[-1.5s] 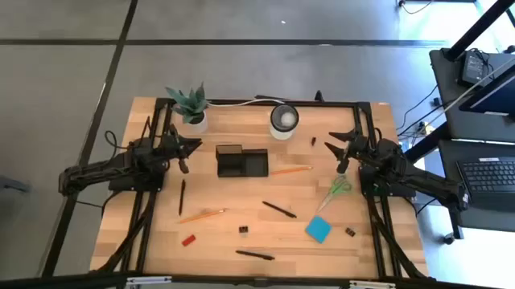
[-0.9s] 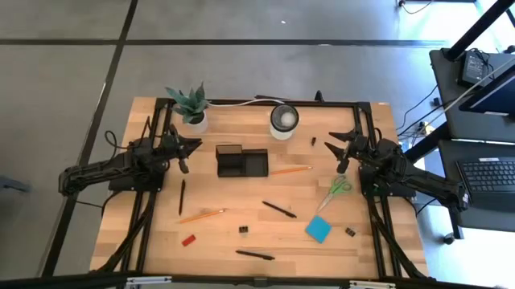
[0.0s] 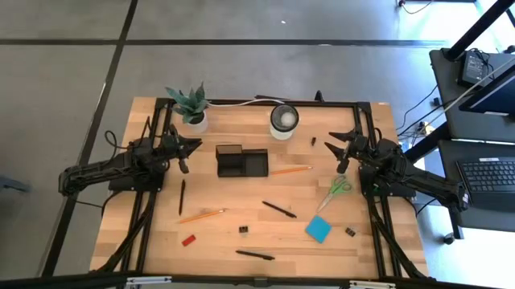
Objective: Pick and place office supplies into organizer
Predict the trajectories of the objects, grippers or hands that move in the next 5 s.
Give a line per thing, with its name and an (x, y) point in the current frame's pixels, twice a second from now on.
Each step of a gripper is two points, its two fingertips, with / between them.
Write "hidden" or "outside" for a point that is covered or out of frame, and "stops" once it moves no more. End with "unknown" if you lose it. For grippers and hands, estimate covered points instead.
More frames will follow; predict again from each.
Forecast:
robot's left gripper: (202, 141)/(203, 143) (202, 141)/(203, 143) (202, 141)/(203, 143) (202, 141)/(203, 143) (202, 141)/(203, 143) (202, 141)/(203, 143) (202, 141)/(203, 143) (202, 141)/(203, 143) (202, 141)/(203, 143) (202, 142)/(204, 148) (202, 148)/(202, 156)

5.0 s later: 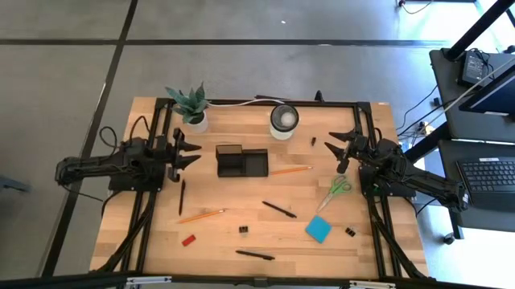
robot's left gripper: (202, 148)/(202, 156) (204, 147)/(206, 154) (183, 171)/(189, 175) (181, 175)/(187, 179) (173, 176)/(180, 179) (178, 179)/(185, 182) (181, 184)/(188, 186) (177, 187)/(184, 189) (181, 188)/(185, 189) (183, 186)/(187, 188) (184, 185)/(186, 186)

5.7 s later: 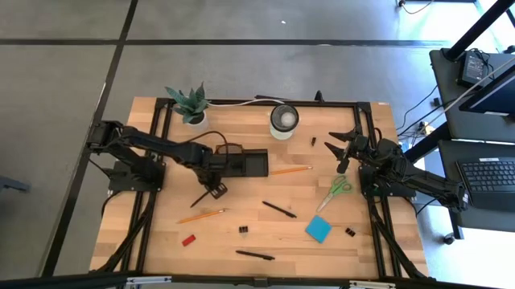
black pen: (205, 194) (213, 180) (221, 165) (228, 153) (230, 153) stops
robot's left gripper: (213, 187)/(214, 188) (234, 173)/(234, 174) (239, 142)/(239, 143) (238, 143)/(238, 143) (237, 148)/(238, 149) (238, 147)/(239, 150) (237, 154)/(237, 160) (208, 190)/(210, 195) (180, 218)/(183, 223) (175, 221)/(177, 226) (174, 220)/(175, 226)

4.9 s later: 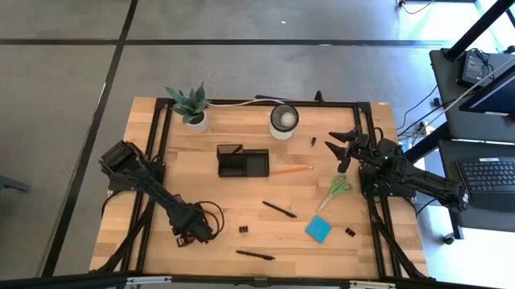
robot's left gripper: (174, 220)/(175, 226) (176, 224)/(176, 225) (180, 222)/(180, 222) (185, 218)/(185, 218) (189, 215)/(189, 215) stops
robot's right gripper: (325, 142)/(329, 133) (325, 142)/(329, 133) (325, 142)/(328, 134) (323, 161)/(322, 151) (315, 172)/(314, 162) (297, 180)/(295, 169) (276, 183)/(274, 172) (260, 194)/(258, 183) (243, 205)/(242, 194) (236, 209)/(235, 198) (234, 205)/(234, 194)

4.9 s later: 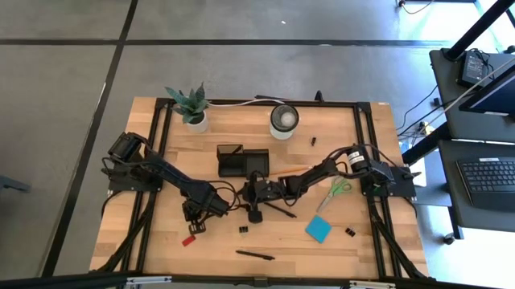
orange pencil: (212, 207) (212, 207) (212, 207) (212, 207) (212, 207) (215, 203) (227, 180) (238, 158) (241, 150) (238, 152) (237, 153)
robot's left gripper: (190, 216)/(190, 216) (190, 216)/(190, 216) (190, 216)/(190, 216) (190, 216)/(190, 216) (189, 216)/(189, 216) (193, 209)/(194, 211) (204, 193)/(205, 196) (200, 188)/(202, 191) stops
robot's right gripper: (234, 206)/(234, 195) (234, 206)/(233, 195) (231, 208)/(230, 198) (231, 207)/(231, 201) (232, 205)/(232, 204) (235, 201)/(235, 200) (252, 177)/(251, 176) (259, 149)/(259, 148) (261, 140)/(260, 139) (255, 147)/(254, 146) (253, 147)/(251, 145)

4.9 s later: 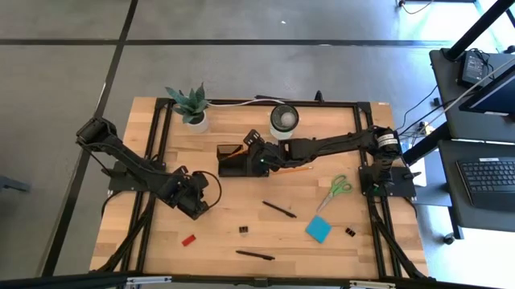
robot's left gripper: (201, 188)/(202, 190) (201, 186)/(203, 189) (211, 197)/(213, 203) (205, 211)/(207, 218) (194, 230)/(198, 236) (190, 234)/(194, 240) (188, 236)/(192, 243) (189, 237)/(191, 242) (194, 233)/(195, 235) (220, 199)/(221, 202) (229, 164)/(230, 167)
robot's right gripper: (253, 147)/(251, 145) (255, 141)/(252, 135) (279, 154)/(278, 146) (299, 153)/(300, 145) stops

